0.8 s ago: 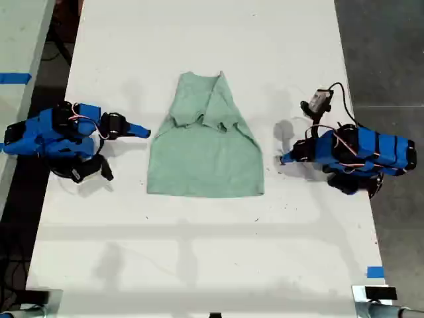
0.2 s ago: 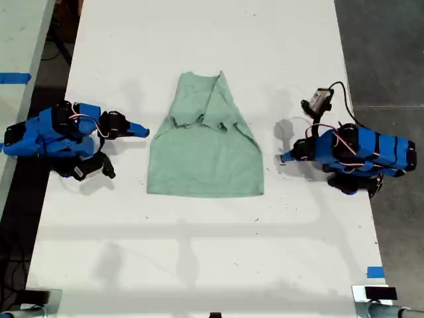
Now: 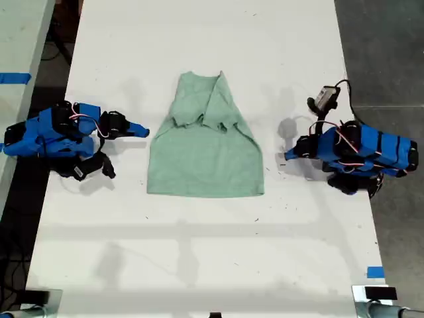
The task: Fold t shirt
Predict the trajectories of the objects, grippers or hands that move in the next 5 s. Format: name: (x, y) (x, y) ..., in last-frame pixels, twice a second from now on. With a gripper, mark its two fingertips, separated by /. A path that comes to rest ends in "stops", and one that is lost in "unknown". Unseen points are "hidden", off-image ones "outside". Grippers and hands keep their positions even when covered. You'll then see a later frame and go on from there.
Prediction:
robot's right gripper: (287, 158)/(287, 158) (280, 160)/(290, 161) (263, 164)/(271, 164) (265, 164)/(267, 164) (248, 149)/(249, 149) (210, 165)/(218, 163) (235, 148)/(237, 148) (274, 163)/(275, 163) stops

